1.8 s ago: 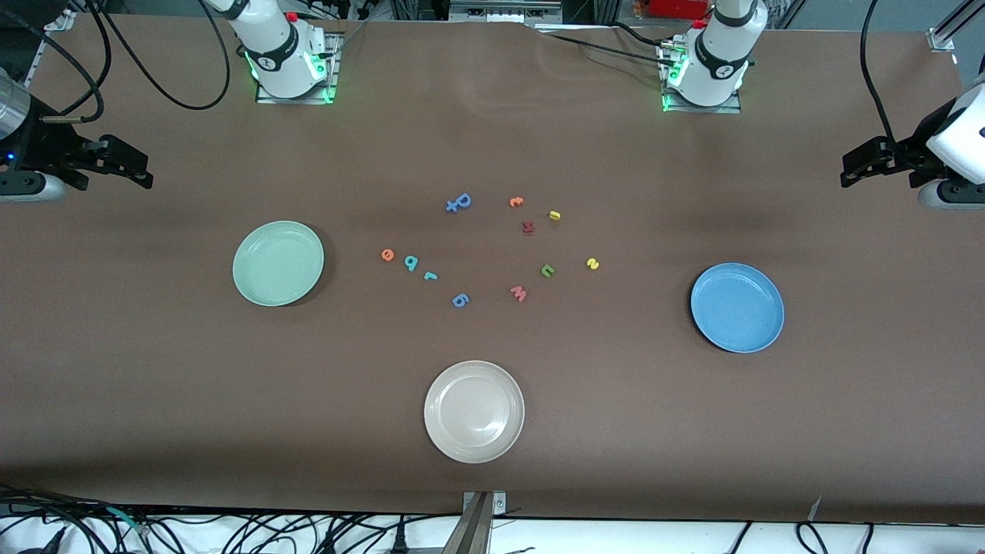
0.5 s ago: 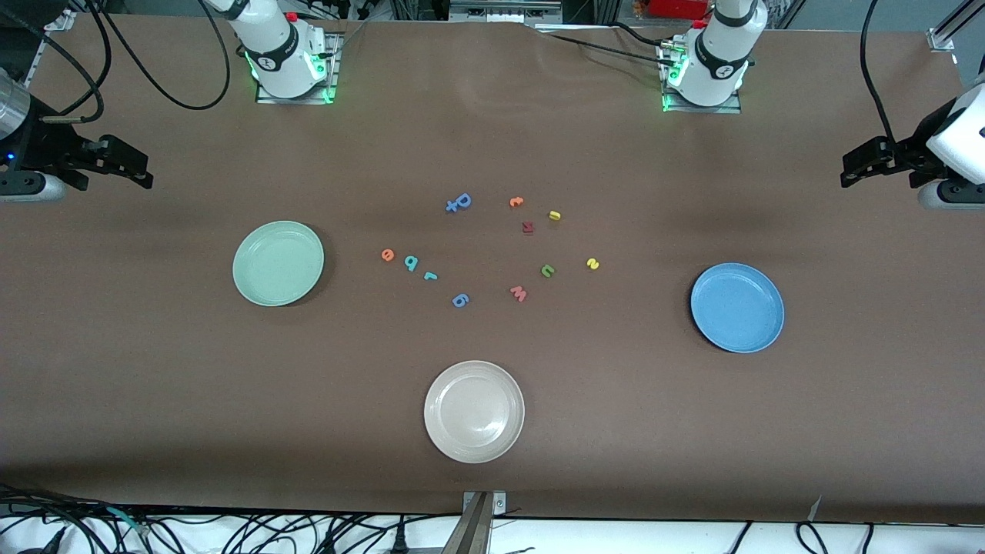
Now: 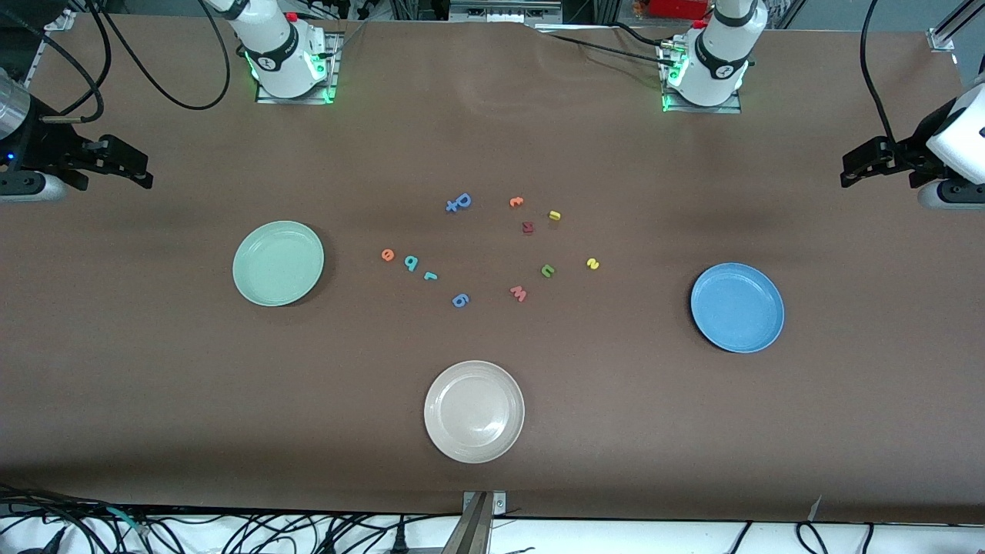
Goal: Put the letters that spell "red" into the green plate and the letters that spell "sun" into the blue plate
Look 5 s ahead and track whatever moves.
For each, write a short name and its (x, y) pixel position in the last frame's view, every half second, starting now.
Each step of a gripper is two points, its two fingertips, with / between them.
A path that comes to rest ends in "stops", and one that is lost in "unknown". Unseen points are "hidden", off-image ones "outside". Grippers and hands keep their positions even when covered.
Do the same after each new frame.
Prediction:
robot's left gripper: (844, 181)/(908, 181) (844, 181)/(908, 181) (844, 181)/(908, 181) (844, 181)/(908, 181) (844, 181)/(908, 181) (844, 181)/(908, 181) (843, 181)/(907, 182) (827, 192)/(889, 194) (734, 235)/(786, 232) (620, 262)/(665, 256) (597, 269)/(638, 262)
robot's right gripper: (89, 185)/(148, 183) (89, 184)/(149, 183) (89, 184)/(148, 183) (92, 186)/(151, 185) (110, 186)/(168, 185) (190, 194)/(245, 187) (266, 227)/(314, 224) (322, 239)/(362, 242) (370, 242)/(400, 257) (380, 247)/(400, 261) (380, 247)/(399, 260)

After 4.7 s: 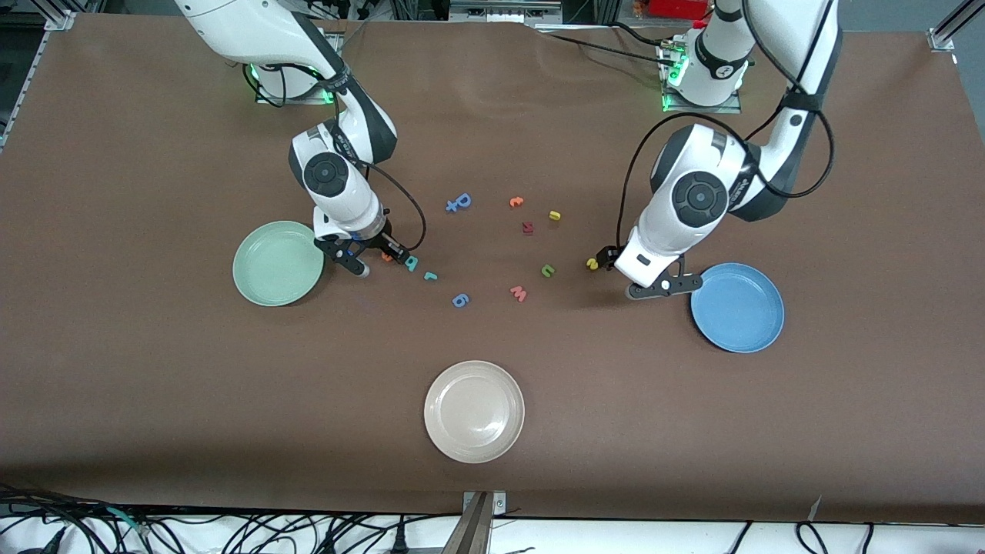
orange letter e: (388, 255) (388, 255) (388, 255) (377, 255) (333, 254) (301, 258) hidden hidden (291, 262) stops
yellow letter s: (593, 263) hidden hidden hidden hidden hidden hidden hidden hidden (754, 289) (754, 289)
robot's left gripper: (609, 265)/(652, 259) (590, 271)/(630, 265) (578, 270)/(616, 263) (576, 265)/(610, 259) (585, 265)/(600, 262) (587, 265)/(598, 263) (634, 276)/(647, 273) (724, 293)/(737, 292) (713, 296)/(749, 293) (603, 267)/(643, 256) (567, 252)/(594, 227)
robot's right gripper: (380, 247)/(400, 261) (380, 247)/(398, 259) (380, 246)/(396, 258) (384, 253)/(393, 259) (345, 251)/(355, 257) (285, 250)/(297, 254) (276, 247)/(314, 257) (345, 242)/(382, 255) (380, 251)/(412, 264) (395, 253)/(422, 263) (404, 258)/(419, 263)

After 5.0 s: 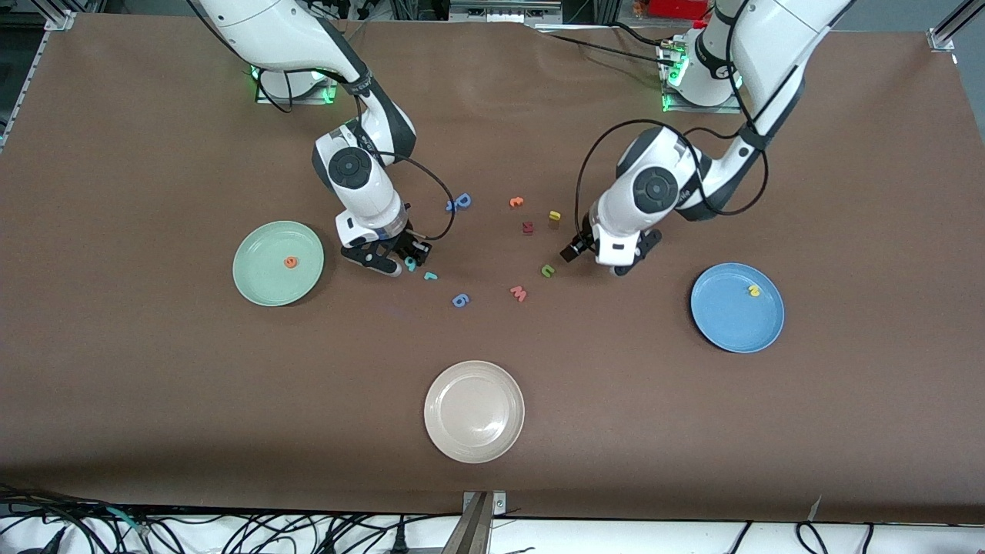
teal letter d: (411, 263) (372, 264) (334, 265) (288, 262) (276, 262) stops
robot's left gripper: (567, 253)/(594, 228) (551, 232)/(572, 202) (548, 226)/(566, 197) (546, 221)/(558, 200) (552, 212)/(552, 212) (554, 215)/(554, 214) (551, 216)/(552, 214) (549, 220)/(556, 207) (543, 220)/(555, 199) (545, 228)/(568, 199) (546, 228)/(576, 206)
robot's right gripper: (404, 258)/(419, 263) (402, 261)/(411, 264) (328, 259)/(339, 262) (281, 254)/(293, 255) (244, 251)/(279, 252) (288, 245)/(326, 248) (363, 254)/(402, 246) (400, 280)/(439, 264) (405, 287)/(441, 270) (410, 288)/(442, 272) (415, 285)/(438, 273)

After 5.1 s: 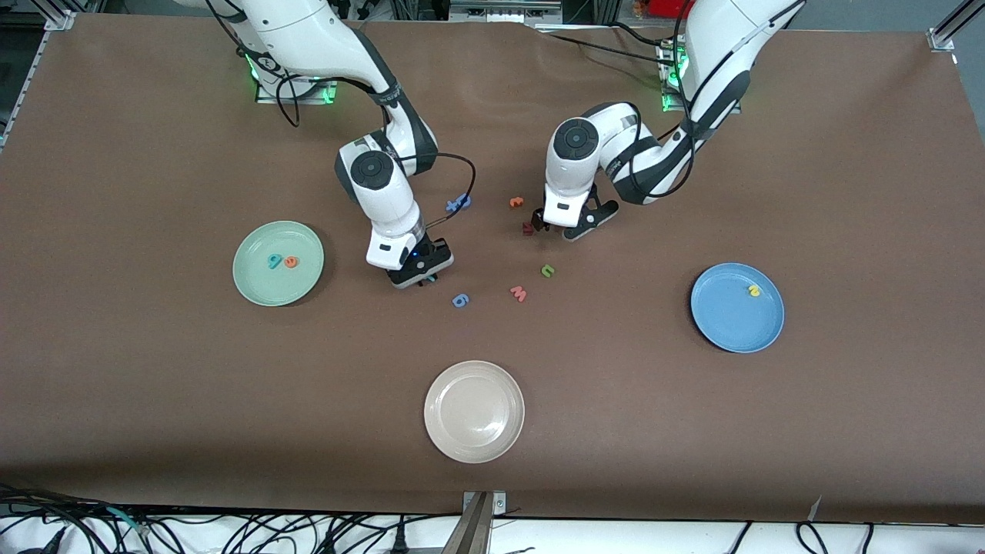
robot's left gripper: (546, 226)/(578, 207) (548, 224)/(582, 211) (549, 224)/(579, 212) (550, 223)/(570, 215) (551, 224)/(566, 217) (552, 223)/(563, 218) (553, 223)/(561, 219) (555, 222)/(558, 220) (559, 229)/(563, 227) (594, 257)/(598, 255) (683, 272)/(687, 271)
robot's right gripper: (419, 284)/(434, 277) (424, 283)/(430, 279) (424, 280)/(430, 277) (386, 274)/(393, 271) (357, 270)/(364, 266) (328, 272)/(335, 269) (262, 270)/(272, 265) (254, 275)/(288, 256) (247, 263)/(287, 241) (224, 279)/(274, 262) (174, 245)/(229, 236)

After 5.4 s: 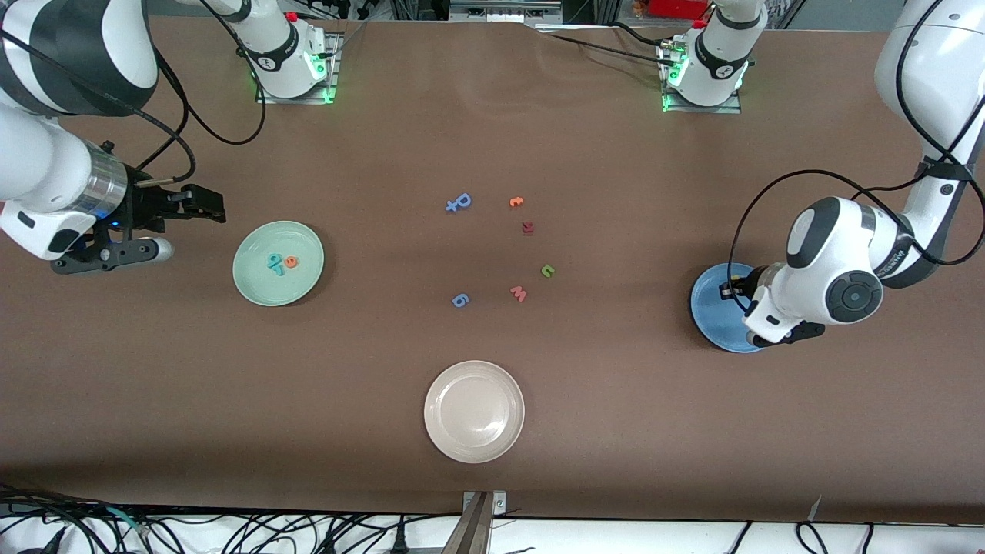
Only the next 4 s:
robot's left gripper: (732, 284)/(737, 283) (714, 293)/(746, 286) (597, 286)/(635, 270) (544, 279)/(577, 258) (539, 277)/(571, 256) (535, 274)/(565, 255) (541, 273)/(558, 261) (545, 271)/(554, 265) (559, 292)/(568, 285)
robot's right gripper: (165, 225)/(221, 216) (148, 220)/(206, 208) (94, 190)/(150, 184) (79, 175)/(140, 170) (74, 174)/(135, 170) (85, 178)/(145, 173) (84, 186)/(143, 182) stops

